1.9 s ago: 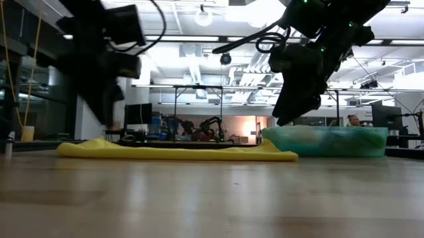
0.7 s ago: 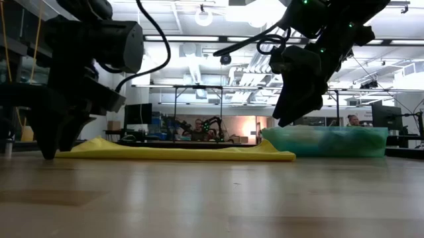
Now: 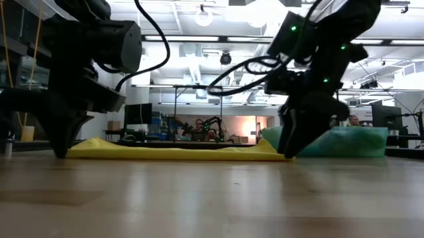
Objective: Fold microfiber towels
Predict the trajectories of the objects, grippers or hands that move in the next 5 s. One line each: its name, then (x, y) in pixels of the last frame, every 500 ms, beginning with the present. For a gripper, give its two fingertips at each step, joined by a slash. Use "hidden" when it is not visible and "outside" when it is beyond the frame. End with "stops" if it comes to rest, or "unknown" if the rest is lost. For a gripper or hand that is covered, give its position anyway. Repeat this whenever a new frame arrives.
yellow microfiber towel: (177, 151) (177, 150) (178, 145) (186, 140) (190, 141) (190, 144) (189, 147) (189, 149) (189, 149) (190, 150) (238, 152)
robot's left gripper: (62, 157)/(62, 157) (60, 157)/(60, 157) (43, 134)/(43, 134) (85, 126)/(85, 126) (87, 131)/(87, 131) (94, 131)/(95, 131) (99, 120)/(99, 123) (122, 115)/(124, 112) (138, 132)/(139, 131) (130, 154)/(130, 156) (135, 151)/(136, 152)
robot's right gripper: (287, 156)/(280, 153) (287, 162)/(286, 162) (296, 131)/(296, 131) (286, 131)/(286, 131) (287, 132)/(287, 132) (275, 129)/(283, 130) (276, 120)/(288, 122) (299, 124)/(312, 132) (284, 143)/(300, 153) (280, 156)/(294, 164) (338, 160)/(339, 160)

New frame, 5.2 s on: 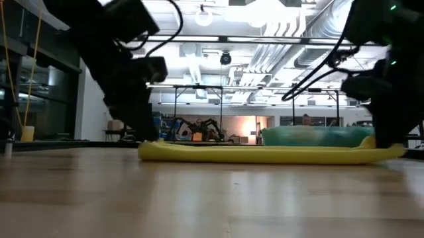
yellow microfiber towel: (268, 153) (296, 145) (292, 139) (276, 141) (261, 143) (251, 144) (246, 143) (244, 145) stops
robot's left gripper: (154, 141)/(156, 139) (162, 113)/(163, 114) (166, 138)/(166, 138) (178, 161)/(178, 161) (183, 158)/(183, 158) (185, 156)/(185, 156) (188, 154)/(188, 154) (188, 154)/(188, 154) (180, 134)/(180, 134) stops
robot's right gripper: (380, 152)/(380, 152) (394, 104)/(394, 104) (340, 88)/(340, 88) (272, 101)/(272, 101) (231, 113)/(231, 113) (217, 118)/(217, 118) (212, 116)/(212, 116) (200, 96)/(208, 111) (267, 93)/(281, 109) (308, 118)/(327, 140) (296, 141)/(316, 161)

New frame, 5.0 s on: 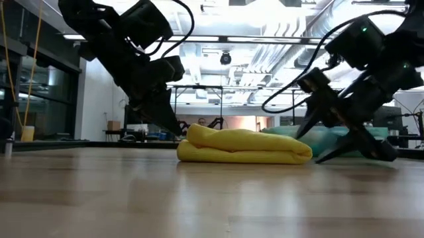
yellow microfiber towel: (243, 145) (219, 146) (259, 117) (299, 88) (325, 79) (346, 90) (367, 97) (347, 107) (323, 103) (285, 93) (201, 85)
robot's left gripper: (181, 134)/(181, 134) (181, 135)/(181, 135) (171, 118)/(171, 118) (165, 44)/(165, 44) (172, 67)/(172, 67) (173, 69)/(173, 69) (173, 71)/(173, 71) (173, 72)/(173, 72) (173, 73)/(173, 73) (172, 63)/(172, 63) (139, 17)/(139, 17)
robot's right gripper: (296, 141)/(316, 161) (256, 138)/(274, 160) (264, 153)/(265, 154) (294, 69)/(294, 70) (331, 42)/(331, 42) (349, 59)/(349, 59) (379, 34)/(379, 34) (358, 88)/(358, 88) (319, 93)/(319, 93) (288, 68)/(288, 68) (219, 51)/(219, 51)

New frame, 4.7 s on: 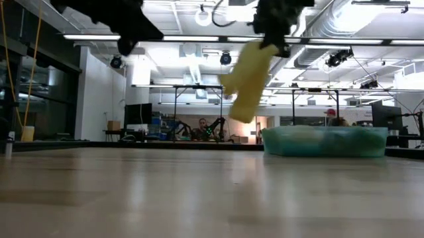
yellow microfiber towel: (248, 79) (169, 89) (119, 124) (137, 129) (154, 135) (162, 140) (164, 144) (164, 141) (186, 114) (231, 64) (243, 93)
robot's left gripper: (165, 39)/(165, 39) (125, 6)/(125, 6) (118, 5)/(118, 5) (115, 38)/(115, 38) (114, 93)/(113, 92) (125, 119)/(120, 117) (140, 134)/(133, 140) (143, 133)/(142, 134) (171, 63)/(171, 63) outside outside
robot's right gripper: (263, 52)/(263, 52) (190, 54)/(190, 54) (144, 86)/(144, 86) (182, 129)/(182, 129) (194, 111)/(201, 118) (205, 87)/(217, 100) (205, 87)/(217, 100) (205, 87)/(217, 100) (239, 76)/(245, 85) (287, 63)/(296, 72) (297, 64)/(303, 77)

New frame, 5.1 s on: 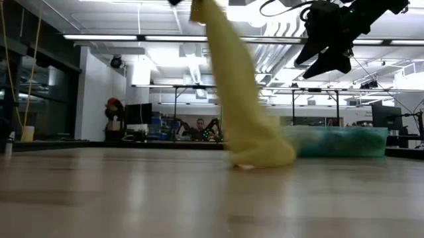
yellow microfiber towel: (244, 102) (190, 132) (193, 136) (196, 139) (198, 141) (203, 140) (203, 111) (210, 110) (225, 141) (232, 145) (224, 150)
robot's left gripper: outside (181, 73)/(181, 73) (169, 93)/(169, 93) (156, 114)/(156, 114) (158, 113)/(158, 113) (158, 113)/(158, 113) (136, 86)/(136, 86) (83, 100)/(83, 100) (114, 117)/(114, 117) (113, 140)/(113, 140) (112, 149)/(112, 149)
robot's right gripper: (297, 64)/(303, 77) (290, 53)/(295, 69) (282, 71)/(289, 87) (245, 110)/(246, 119) (211, 151)/(204, 143) (220, 162)/(216, 157) (246, 78)/(246, 78) (299, 73)/(299, 73) (308, 118)/(308, 118) (316, 125)/(316, 125) (322, 129)/(332, 137)

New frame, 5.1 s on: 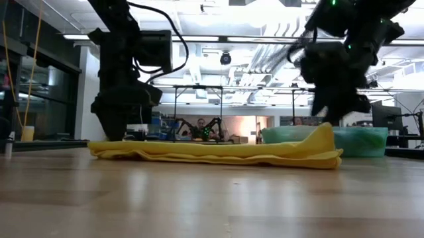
robot's right gripper: (315, 119)/(324, 129) (305, 116)/(309, 120) (318, 135)/(318, 135) (337, 151)/(337, 151) (358, 113)/(355, 118) (337, 119)/(330, 124) (343, 134)/(326, 130) (349, 142)/(332, 135) (349, 141)/(339, 138) (345, 155)/(336, 150) (340, 132)/(329, 130)

